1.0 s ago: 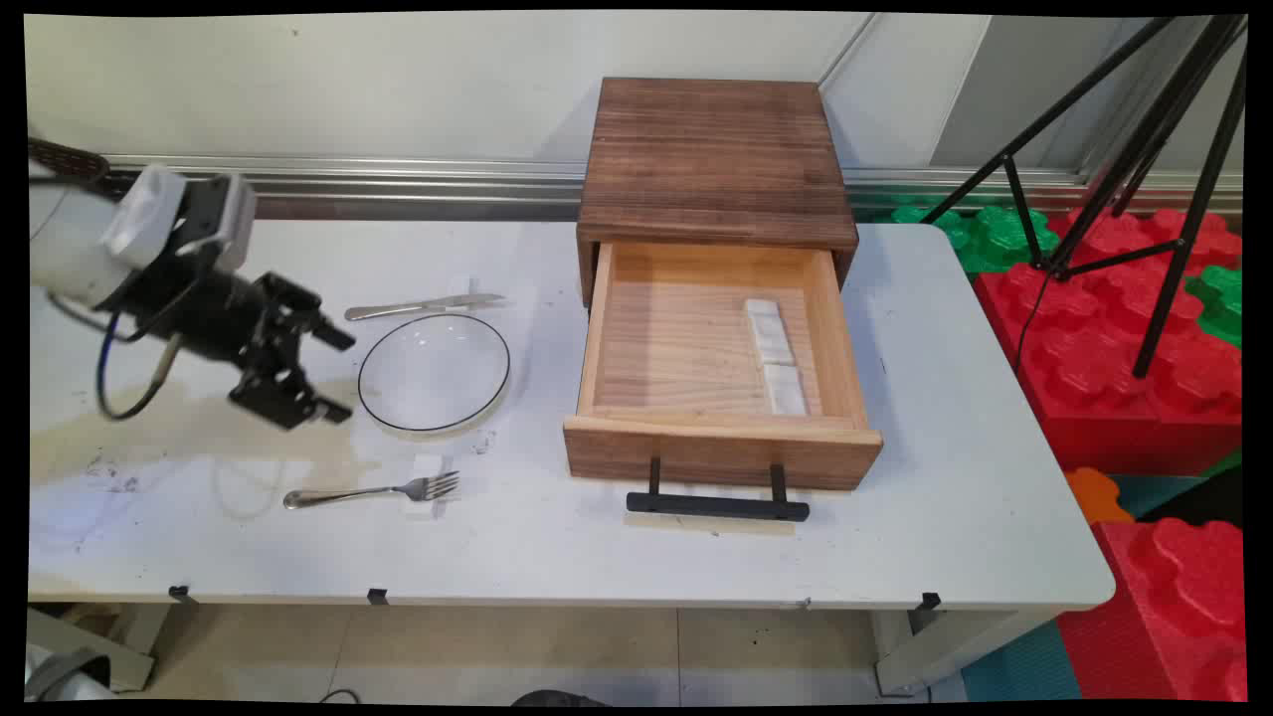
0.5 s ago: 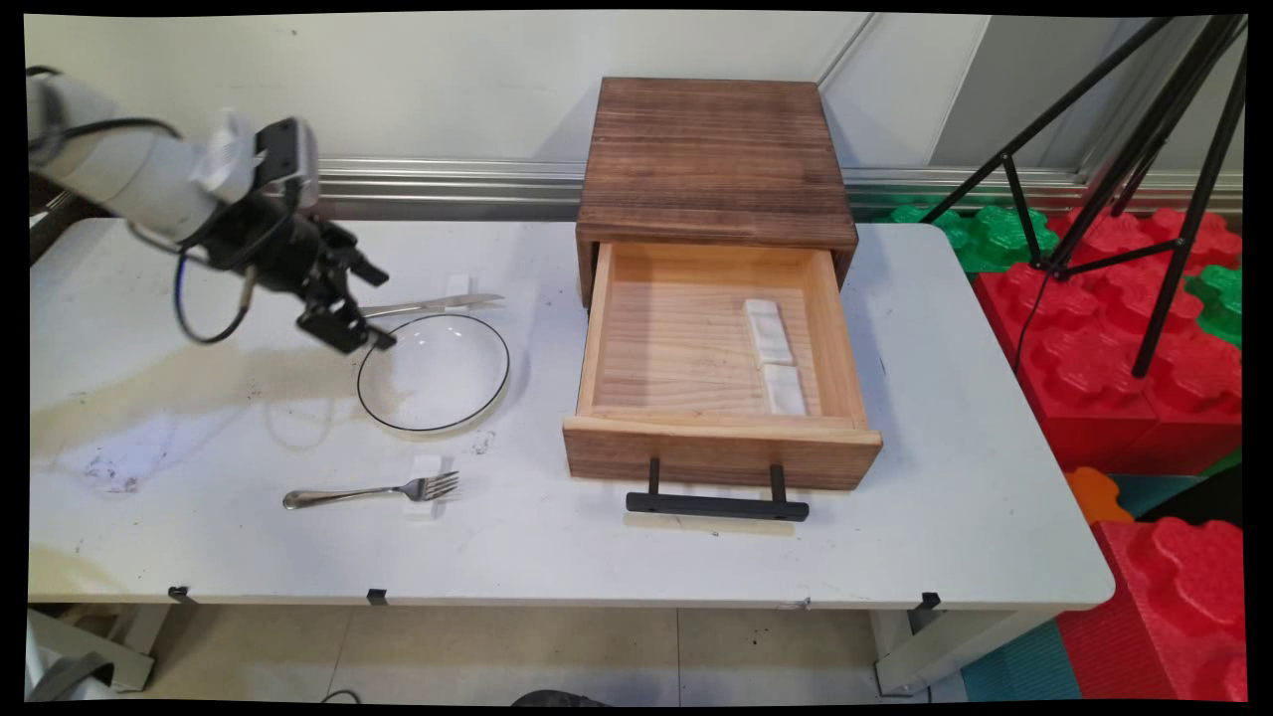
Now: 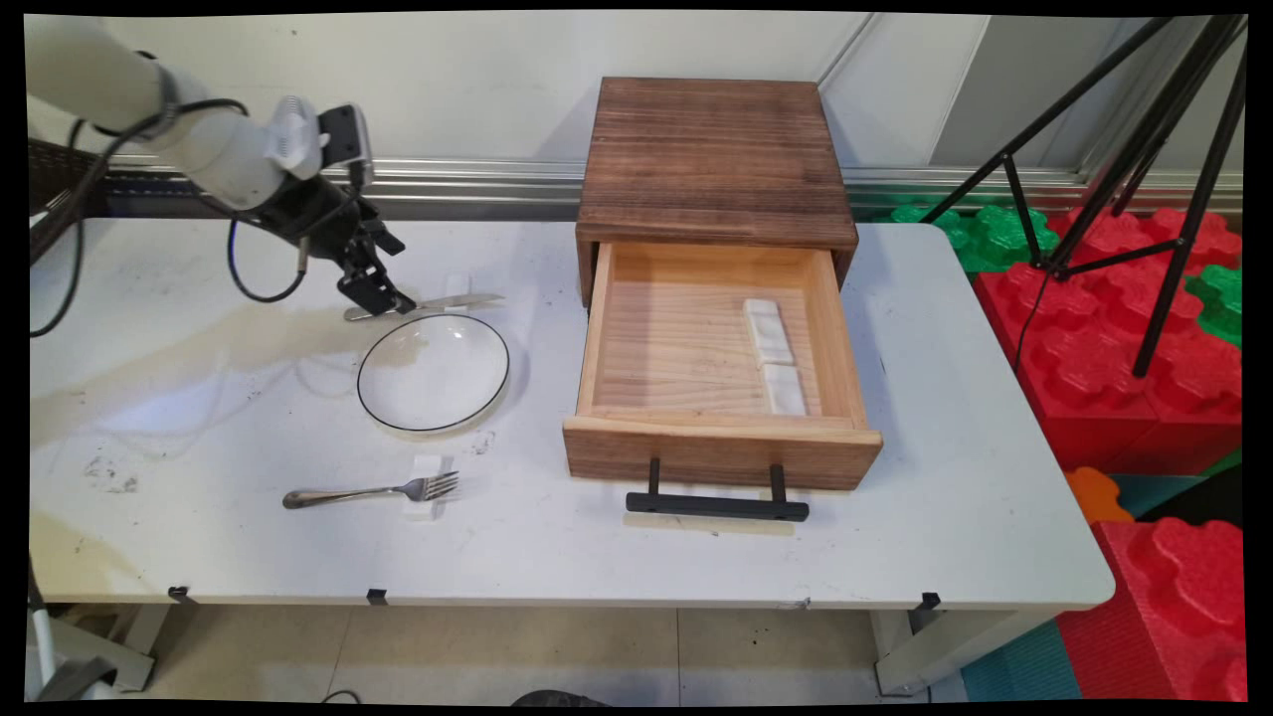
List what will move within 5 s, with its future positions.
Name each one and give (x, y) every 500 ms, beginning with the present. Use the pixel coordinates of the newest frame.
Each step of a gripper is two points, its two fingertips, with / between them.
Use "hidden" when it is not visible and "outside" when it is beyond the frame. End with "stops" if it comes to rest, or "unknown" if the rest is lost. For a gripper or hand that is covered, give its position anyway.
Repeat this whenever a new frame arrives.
silver table knife: (424, 304) (424, 304) (424, 304) (424, 304) (424, 304) (424, 304) (424, 304) (424, 299) (424, 272) (424, 245) (439, 206)
black robot gripper: (410, 306)/(400, 249) (418, 301)/(408, 243) (424, 304)/(420, 249) (425, 309)/(425, 255) (425, 313)/(426, 260) (424, 316)/(426, 265) (425, 317)/(428, 274) (432, 307)/(432, 295) (432, 280)/(432, 268) (432, 253)/(433, 242) (446, 215)/(448, 205)

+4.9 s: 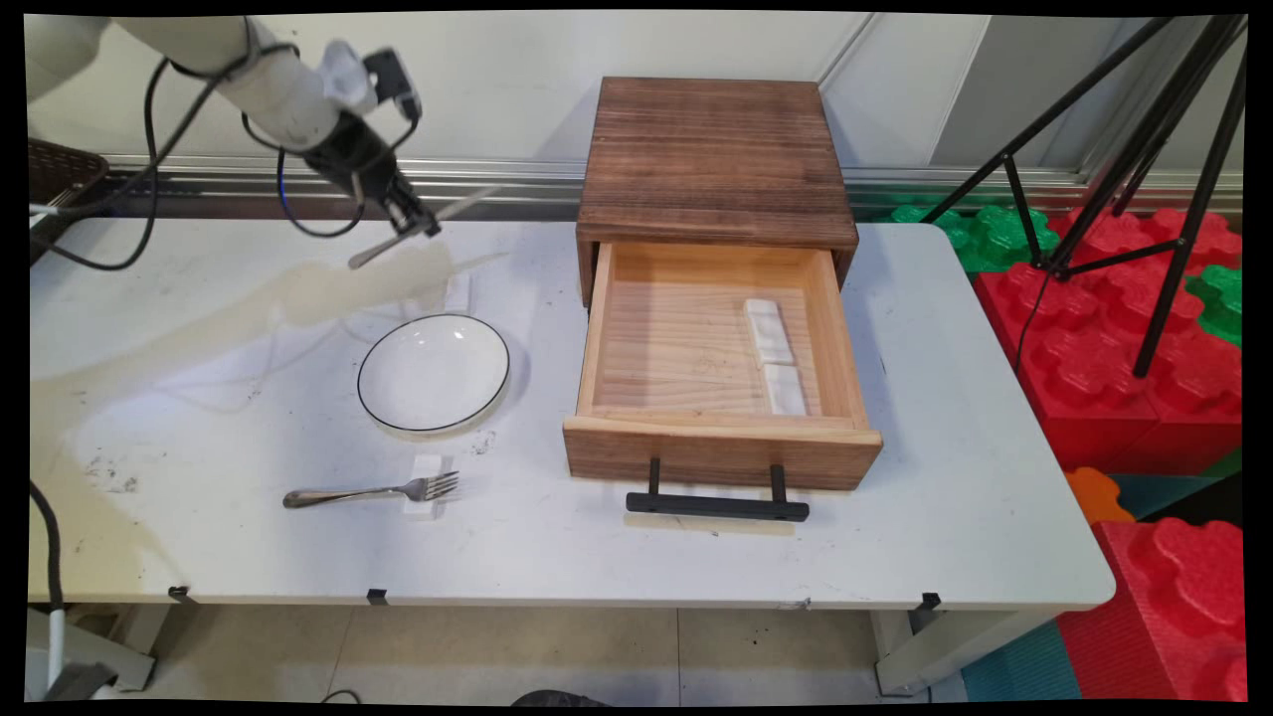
silver table knife: (424, 225) (482, 156) (551, 111) (650, 112) (727, 148) (751, 201) (769, 252) (743, 288) (729, 305) (720, 318) (718, 329)
black robot gripper: (432, 233)/(434, 223) (485, 167)/(489, 157) (552, 125)/(556, 115) (648, 130)/(655, 118) (729, 166)/(737, 154) (750, 219)/(757, 207) (765, 269)/(771, 257) (747, 300)/(751, 290) (731, 317)/(735, 306) (721, 329)/(725, 317) (722, 338)/(725, 325)

